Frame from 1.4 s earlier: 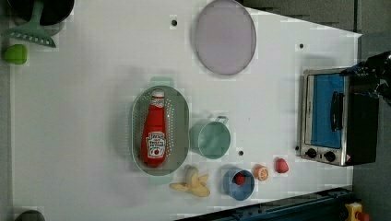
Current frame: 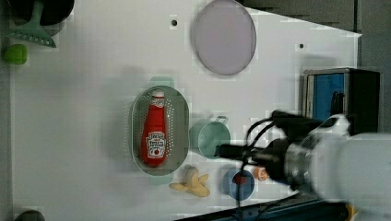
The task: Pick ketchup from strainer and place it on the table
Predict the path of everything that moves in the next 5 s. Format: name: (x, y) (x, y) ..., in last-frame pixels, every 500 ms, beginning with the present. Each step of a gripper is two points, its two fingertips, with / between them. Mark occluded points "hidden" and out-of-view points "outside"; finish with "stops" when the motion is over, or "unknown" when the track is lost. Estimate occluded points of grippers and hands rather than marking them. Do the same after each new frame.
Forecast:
red ketchup bottle: (155, 130) (155, 130) (155, 130) (155, 130) (155, 130) (154, 128) (170, 123) (190, 116) (233, 90) (292, 67) (286, 77)
black robot gripper: (216, 151)/(252, 155) (172, 166)/(207, 170) (152, 166)/(184, 168) (145, 160)/(175, 161) (139, 154)/(168, 155) (140, 151)/(164, 151) (152, 145)/(178, 148) (167, 136)/(195, 143) (209, 108)/(238, 117) (270, 81)/(297, 89) (268, 89)/(292, 96)

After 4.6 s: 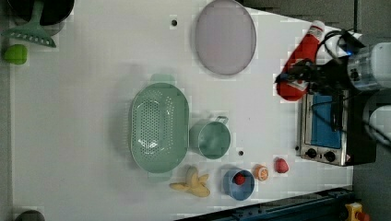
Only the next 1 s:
red ketchup bottle: (299, 64) (284, 79) (269, 94)
black robot gripper: (277, 78)/(304, 86) (267, 91)/(291, 97) (256, 104)/(277, 108)

